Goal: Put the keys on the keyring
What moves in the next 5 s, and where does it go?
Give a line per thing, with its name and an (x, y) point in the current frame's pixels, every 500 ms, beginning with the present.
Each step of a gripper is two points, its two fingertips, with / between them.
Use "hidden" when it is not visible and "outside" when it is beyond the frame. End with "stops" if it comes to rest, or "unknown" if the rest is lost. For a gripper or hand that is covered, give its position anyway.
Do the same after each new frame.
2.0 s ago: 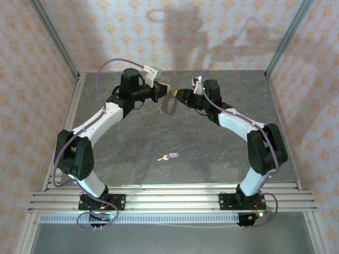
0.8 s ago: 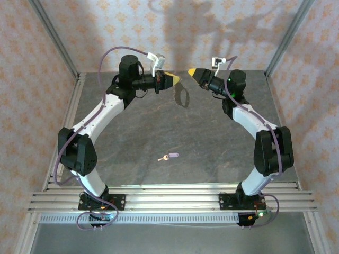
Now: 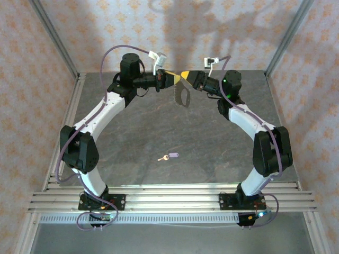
metal key holder plate with rings: (182, 94) (182, 95) (182, 96) (180, 96) (177, 95) (181, 96) (184, 87) (176, 89) (180, 89) (180, 89) (183, 90)
robot's left gripper: (179, 77)/(179, 77) (179, 77)/(179, 77) (180, 78)/(180, 78) (180, 78)/(180, 78) (180, 78)/(180, 78) (172, 69)/(176, 69) (170, 67)/(173, 66) (177, 70)/(180, 70) (180, 71)/(182, 71) stops
robot's right gripper: (182, 74)/(182, 75) (180, 74)/(181, 75) (181, 76)/(181, 76) (182, 78)/(182, 78) (182, 79)/(182, 79) (184, 78)/(184, 78) (187, 71)/(187, 71) (185, 71)/(185, 71) (184, 70)/(184, 70) (185, 71)/(185, 71) (197, 65)/(206, 71)

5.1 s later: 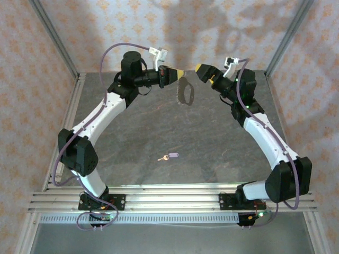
metal key holder plate with rings: (185, 91) (189, 91) (188, 92) (187, 93) (183, 94) (193, 84) (189, 83) (185, 84) stops
robot's left gripper: (182, 72)/(182, 72) (185, 74)/(185, 74) (186, 75)/(186, 75) (186, 75)/(186, 75) (185, 72)/(186, 73) (170, 64)/(173, 64) (176, 63)/(179, 62) (180, 67)/(183, 66) (182, 66)/(184, 65) (185, 67)/(185, 66) (186, 68)/(186, 68)
robot's right gripper: (197, 67)/(207, 73) (193, 71)/(196, 72) (189, 74)/(190, 74) (187, 77)/(188, 77) (188, 75)/(188, 75) (194, 70)/(194, 70) (193, 67)/(193, 67) (189, 69)/(189, 69) (188, 69)/(188, 69) (188, 69)/(188, 69) (198, 65)/(199, 67)

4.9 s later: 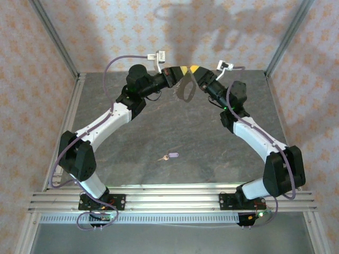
robot's right gripper: (192, 67)/(193, 69) (199, 67)/(200, 69) (191, 70)/(191, 71) (191, 70)/(191, 71) (191, 72)/(191, 72) (193, 70)/(193, 70) (192, 69)/(192, 69) (188, 71)/(188, 71) stops

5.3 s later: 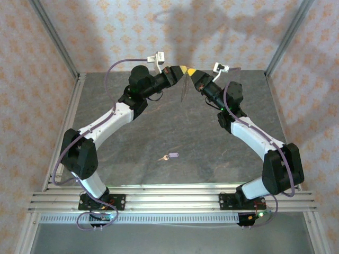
metal key holder plate with rings: (185, 87) (192, 88) (190, 84) (189, 86) (187, 87) (190, 88) (186, 87) (188, 85) stops
robot's left gripper: (186, 68)/(186, 68) (186, 68)/(186, 68) (185, 64)/(185, 64) (186, 66)/(186, 66) (186, 67)/(186, 67) (187, 67)/(187, 67) (181, 64)/(184, 63) (179, 66)/(182, 64) (184, 67)/(186, 65) (186, 68)/(188, 66) (180, 69)/(183, 67)
robot's right gripper: (189, 71)/(189, 71) (206, 65)/(207, 68) (203, 68)/(204, 70) (195, 66)/(195, 68) (191, 66)/(191, 67) (191, 68)/(191, 68) (192, 69)/(192, 69) (196, 66)/(196, 66) stops

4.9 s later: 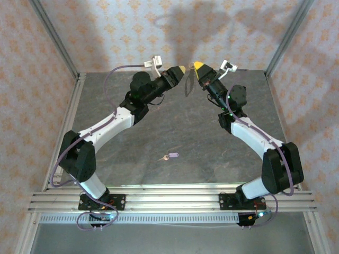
metal key holder plate with rings: (190, 83) (188, 84) (184, 86) (185, 85) (186, 84) (186, 85) (188, 86) (188, 84) (189, 84) (188, 87) (172, 91)
robot's left gripper: (181, 70)/(184, 68) (180, 65)/(183, 63) (182, 63)/(185, 62) (184, 66)/(186, 64) (184, 68)/(186, 67) (186, 69)/(187, 68) (187, 68)/(187, 68) (188, 68)/(188, 67) (188, 67)/(188, 67) (187, 71)/(187, 71) (171, 76)/(171, 76)
robot's right gripper: (196, 63)/(196, 63) (195, 64)/(195, 64) (192, 66)/(192, 66) (192, 66)/(192, 66) (192, 66)/(192, 66) (192, 66)/(192, 66) (192, 66)/(192, 66) (192, 66)/(192, 66) (192, 66)/(192, 66) (191, 67)/(191, 69) (198, 79)/(199, 82)

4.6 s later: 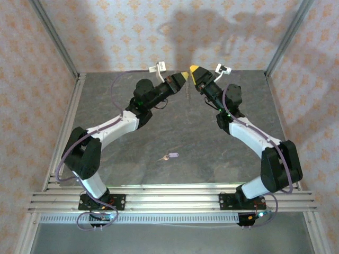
metal key holder plate with rings: (188, 87) (168, 92) (157, 96) (152, 94) (148, 93) stops
robot's left gripper: (186, 73)/(186, 73) (166, 75)/(166, 75) (153, 79)/(153, 79) (147, 80)/(147, 80) (142, 78)/(142, 78) (142, 78)/(142, 78) (142, 78)/(142, 78) stops
robot's right gripper: (191, 67)/(192, 70) (198, 87)/(200, 90) (186, 131)/(191, 133) (171, 156)/(177, 155) (163, 169)/(169, 167) (161, 165)/(166, 163) (164, 161)/(169, 160) (166, 152)/(171, 151) (168, 146)/(172, 145) (168, 150)/(173, 150) (169, 153)/(173, 153)

